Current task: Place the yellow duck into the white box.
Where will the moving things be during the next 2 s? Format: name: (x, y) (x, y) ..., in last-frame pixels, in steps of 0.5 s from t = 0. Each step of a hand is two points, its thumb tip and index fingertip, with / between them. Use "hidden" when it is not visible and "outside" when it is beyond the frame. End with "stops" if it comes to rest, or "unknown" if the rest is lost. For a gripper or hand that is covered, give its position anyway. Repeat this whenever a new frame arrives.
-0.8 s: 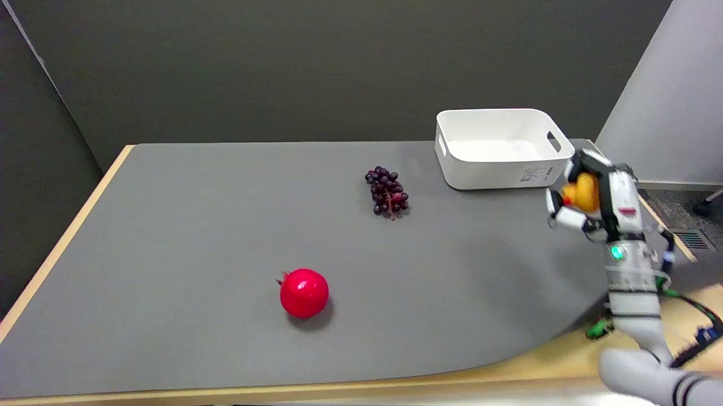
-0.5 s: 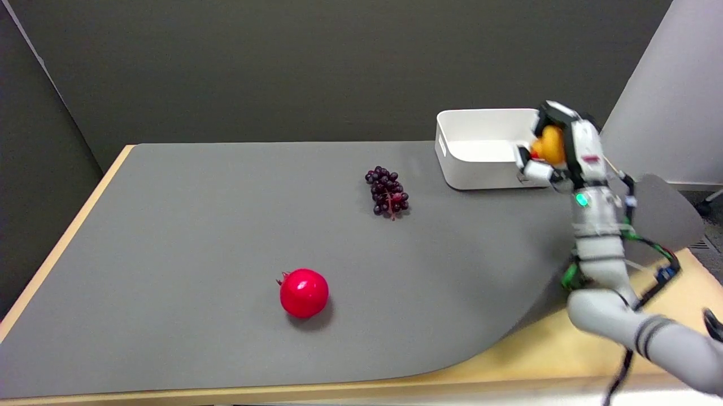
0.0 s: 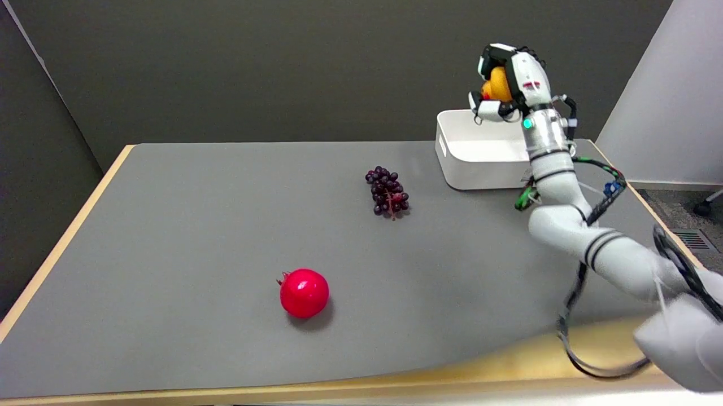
white robot hand: (473, 95)/(481, 71) (487, 109)/(491, 87) (488, 101)/(500, 76) (488, 93)/(509, 65) (489, 85)/(519, 54)

